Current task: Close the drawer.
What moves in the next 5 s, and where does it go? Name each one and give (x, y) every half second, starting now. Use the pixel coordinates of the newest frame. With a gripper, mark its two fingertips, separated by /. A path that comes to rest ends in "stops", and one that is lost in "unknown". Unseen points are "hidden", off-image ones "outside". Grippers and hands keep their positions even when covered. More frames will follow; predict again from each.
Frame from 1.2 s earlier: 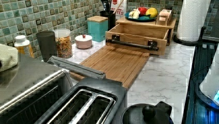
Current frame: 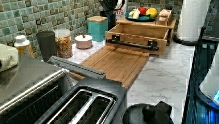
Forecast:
wooden drawer with black handle: (138, 38) (138, 38) (138, 38) (138, 38) (138, 38) (139, 37) (141, 34) (143, 32) (144, 30) stops
black robot gripper: (111, 22)/(113, 21) (113, 32)/(115, 32) (117, 42)/(119, 42) (122, 49)/(124, 49) (124, 52)/(126, 52) (125, 49)/(128, 49) (129, 45)/(131, 45) (132, 41)/(134, 41) (134, 38)/(137, 38) stops

